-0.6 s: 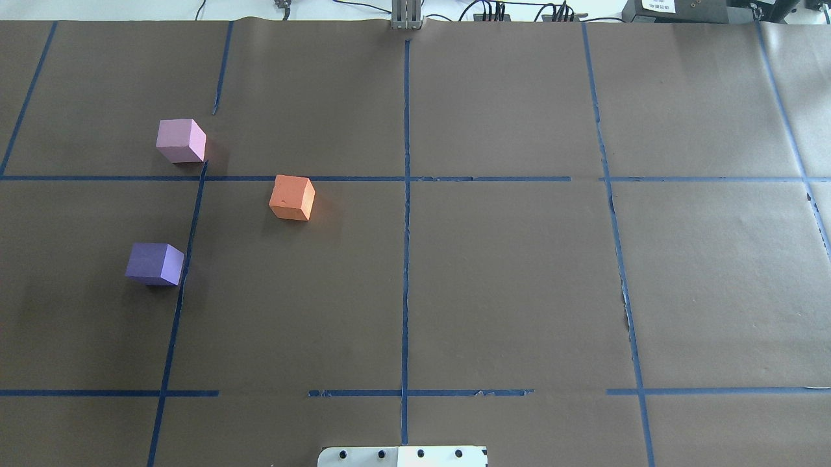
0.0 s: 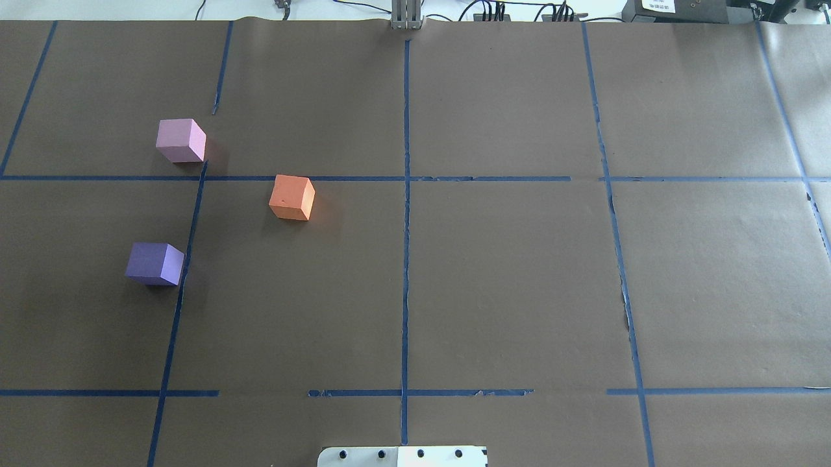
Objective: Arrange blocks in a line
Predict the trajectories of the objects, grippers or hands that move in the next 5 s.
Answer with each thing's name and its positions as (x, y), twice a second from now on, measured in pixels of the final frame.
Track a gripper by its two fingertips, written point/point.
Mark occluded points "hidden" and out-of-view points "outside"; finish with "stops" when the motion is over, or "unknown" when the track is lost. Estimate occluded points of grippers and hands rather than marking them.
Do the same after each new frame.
orange block: (292, 198) (292, 198) (292, 198) (292, 198) (292, 198) (292, 198) (290, 196) (275, 182) (260, 168) (240, 153) (180, 163)
robot's left gripper: outside outside/(16, 126) (171, 145)/(221, 147) (252, 189)/(300, 192) (253, 185)/(301, 191) (261, 190)/(308, 197) (272, 198)/(317, 206) (276, 202)/(315, 209) (269, 168)/(296, 173) (215, 136)/(242, 143) (147, 158)/(173, 163)

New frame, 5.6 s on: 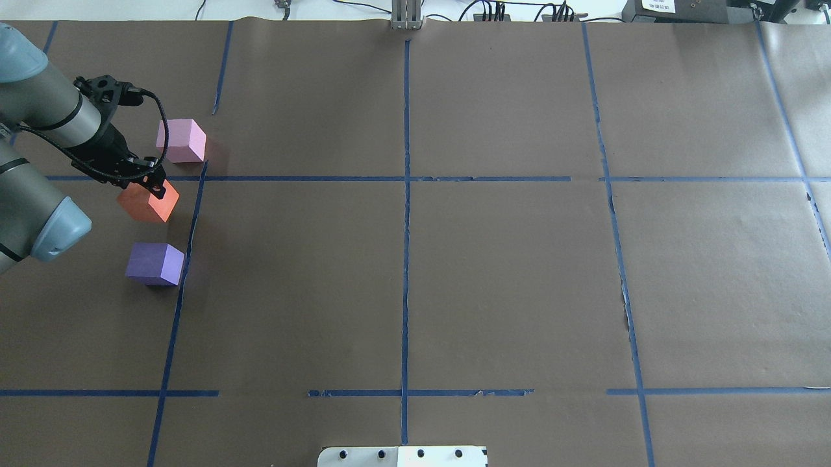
orange block: (148, 200) (161, 195) (166, 197) stops
robot's left gripper: (138, 193)/(162, 196) (150, 190)/(174, 191) (156, 194)/(179, 195) (159, 196)/(182, 196) (155, 195)/(185, 195) (145, 191)/(189, 192) (129, 157)/(175, 157) (13, 104)/(61, 112) outside outside outside

